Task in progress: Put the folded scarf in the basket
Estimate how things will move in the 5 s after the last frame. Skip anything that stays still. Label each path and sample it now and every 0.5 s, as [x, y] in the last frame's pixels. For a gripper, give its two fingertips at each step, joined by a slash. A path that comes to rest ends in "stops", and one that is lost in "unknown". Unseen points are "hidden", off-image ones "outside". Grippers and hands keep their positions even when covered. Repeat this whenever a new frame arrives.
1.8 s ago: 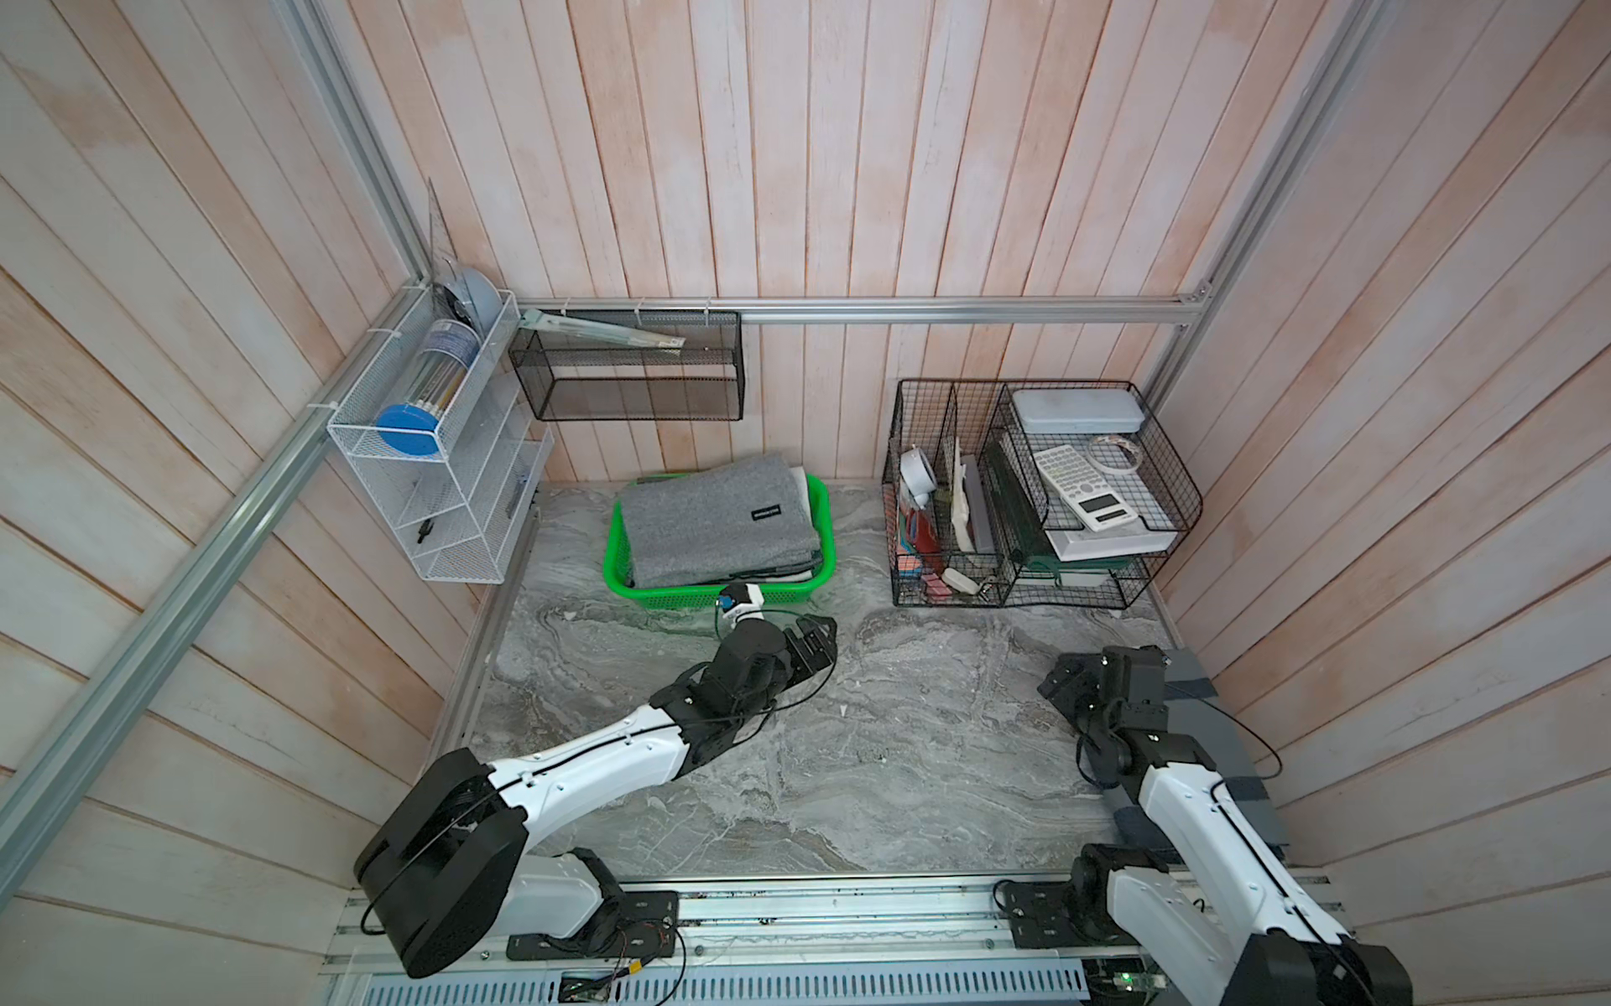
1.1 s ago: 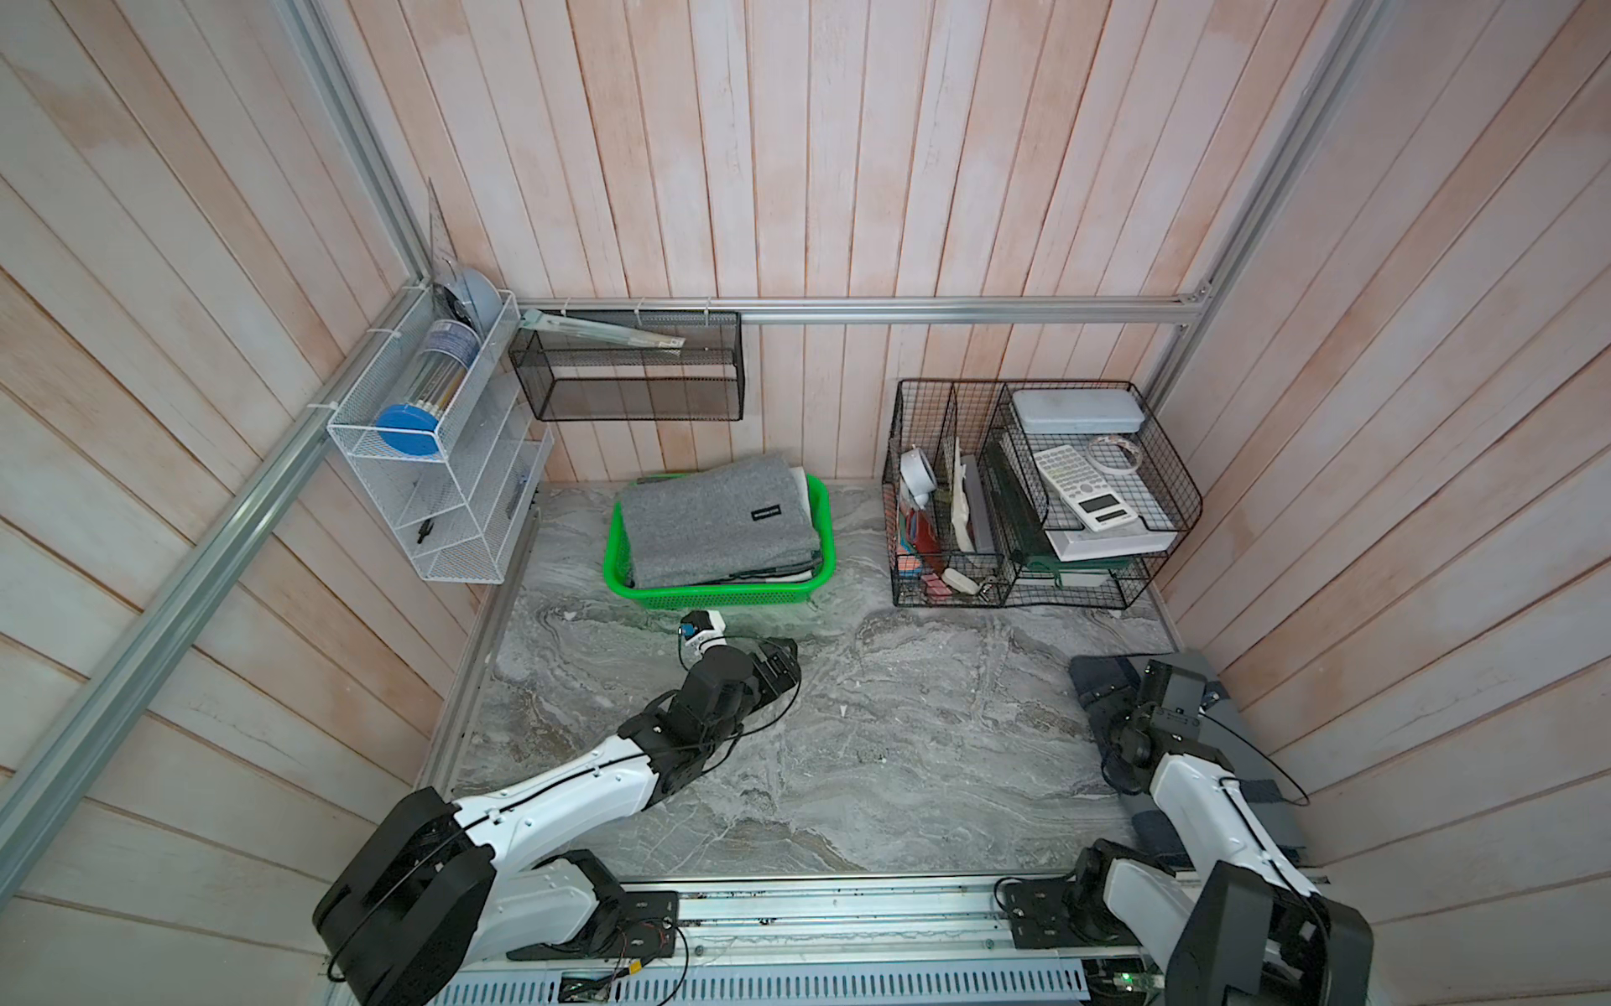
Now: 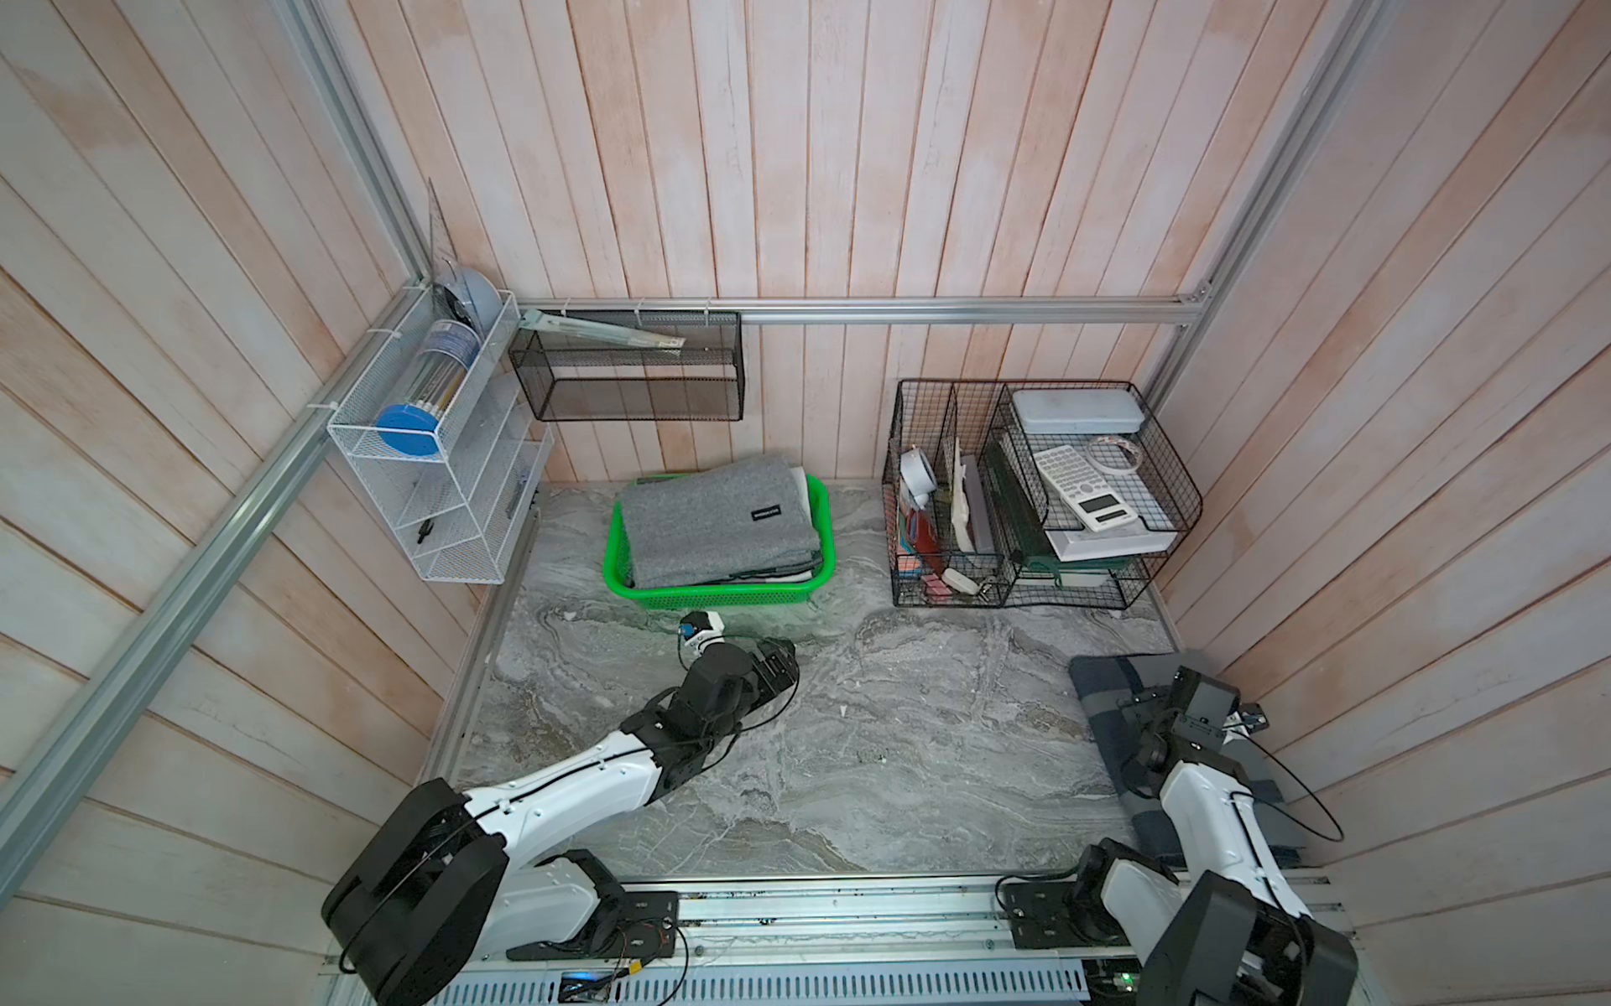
navy and grey plaid scarf: [1178, 754] [1160, 732] [989, 702] [926, 702] [891, 705] [861, 713] [848, 717] [848, 717] [848, 720] [814, 747] [807, 757]
robot's left gripper: [745, 675]/[791, 646] [742, 674]/[787, 643] [724, 682]/[768, 648] [698, 695]/[740, 658] [699, 700]/[739, 661] [660, 708]/[698, 663] [666, 717]/[698, 670] [730, 760]/[765, 717] [737, 761]/[752, 738] [714, 703]/[725, 686] [687, 674]/[730, 639]
robot's right gripper: [1145, 705]/[1168, 757] [1102, 691]/[1116, 730] [937, 670]/[956, 703] [849, 685]/[881, 705] [922, 748]/[955, 756] [841, 780]/[870, 773] [819, 716]/[855, 704] [908, 658]/[939, 665] [895, 670]/[918, 672] [864, 778]/[890, 774] [917, 699]/[952, 710]

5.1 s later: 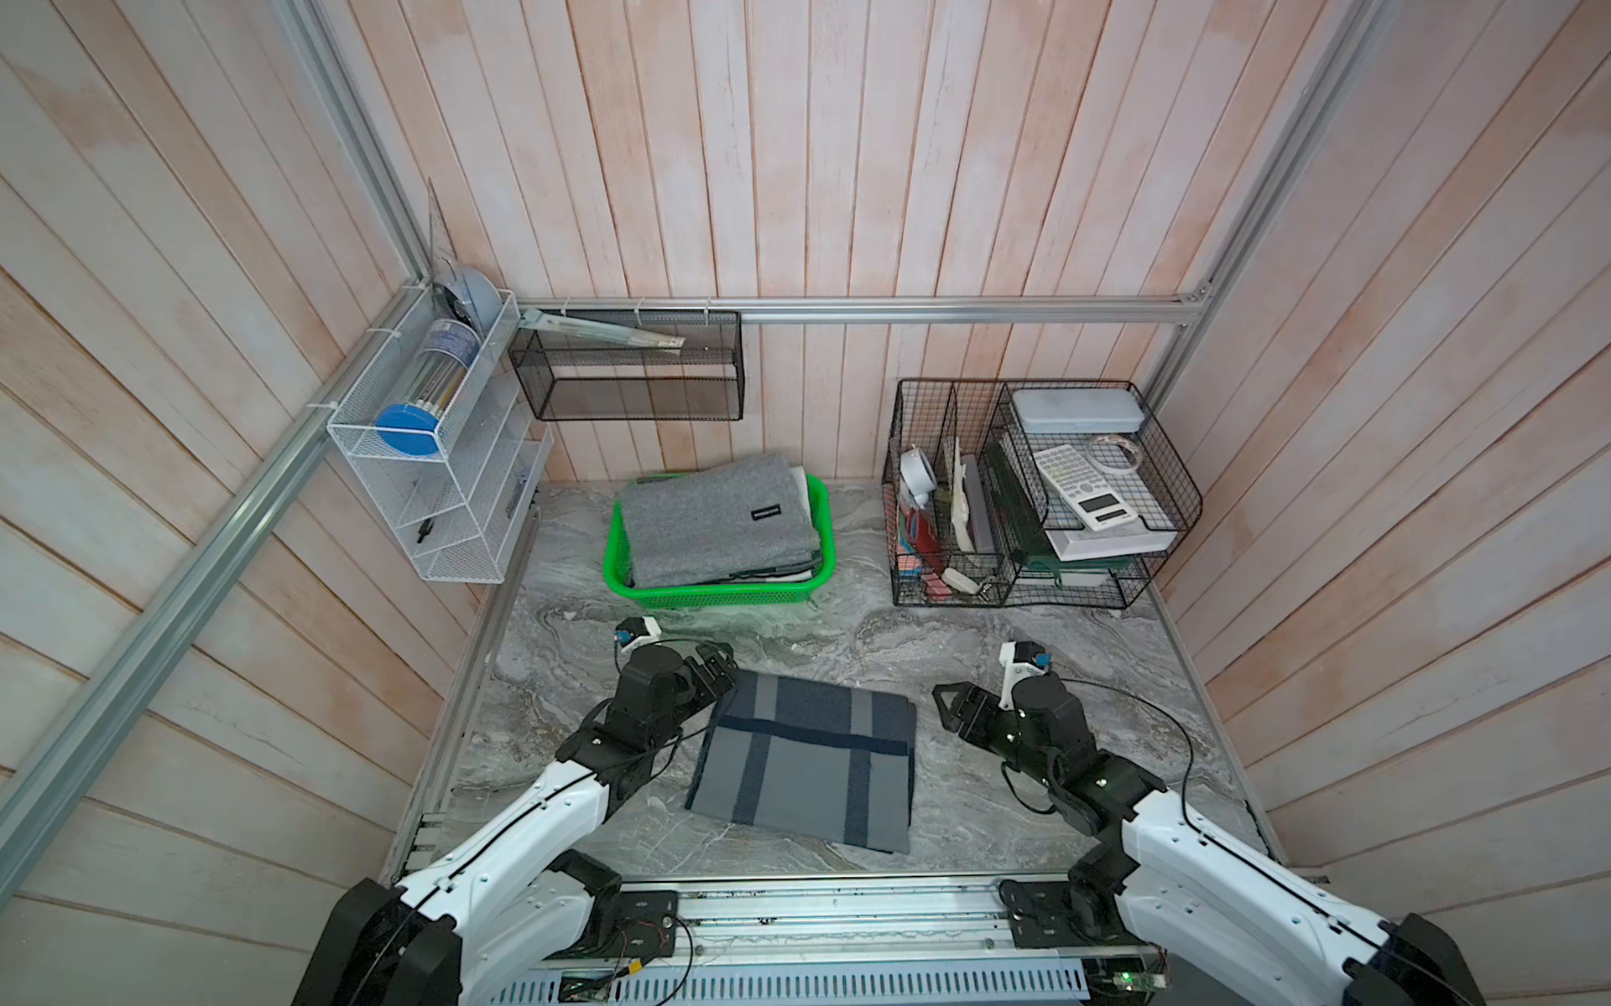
navy and grey plaid scarf: [805, 760] [805, 760] [805, 760] [805, 745] [799, 678] [747, 565] [720, 511] stops
robot's left gripper: [683, 680]/[729, 649] [688, 721]/[738, 694] [702, 711]/[742, 690] [735, 701]/[736, 700] [708, 641]/[710, 640] [640, 545]/[642, 543] [620, 479]/[623, 477] [634, 475]/[637, 473] [599, 479]/[645, 446] [582, 526]/[634, 497] [563, 625]/[616, 591]
robot's right gripper: [934, 690]/[968, 705] [911, 714]/[942, 729] [889, 720]/[917, 732] [877, 722]/[879, 722] [876, 649]/[880, 649] [816, 507]/[820, 507] [783, 462]/[786, 462] [785, 458]/[790, 458] [796, 459]/[825, 462] [894, 520]/[931, 513] [998, 600]/[1065, 596]

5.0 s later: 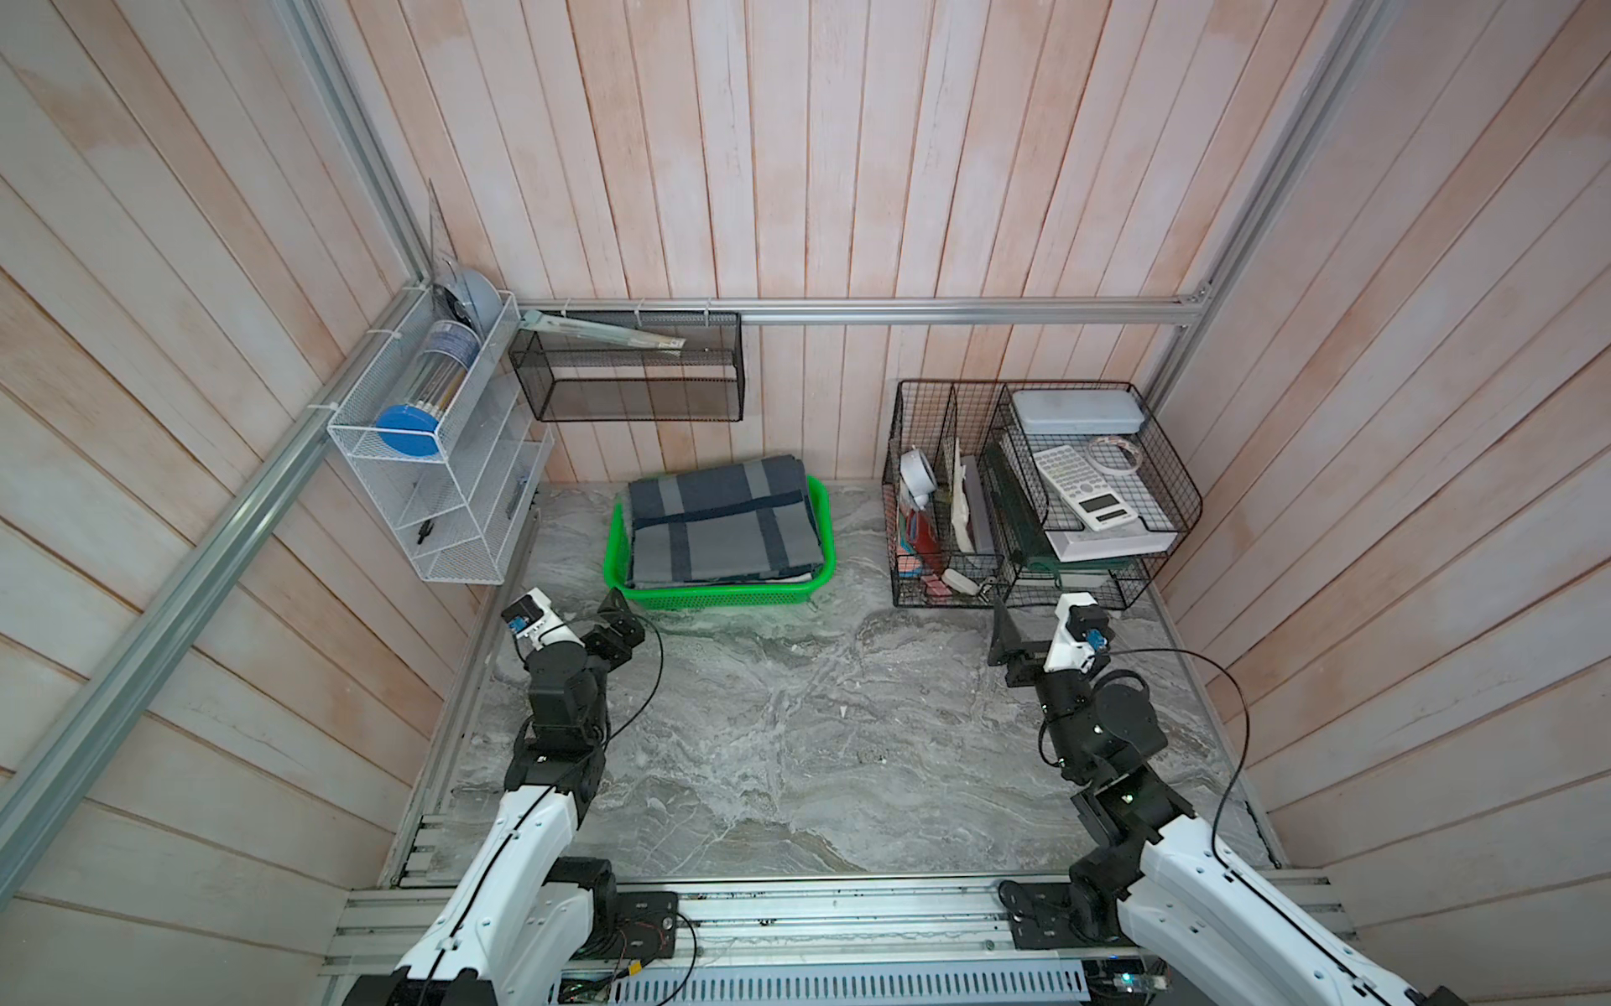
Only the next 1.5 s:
robot's right gripper: [998, 600]/[1065, 596] [1062, 612]/[1129, 633] [1044, 624]/[1110, 640] [1045, 618]/[1110, 632]

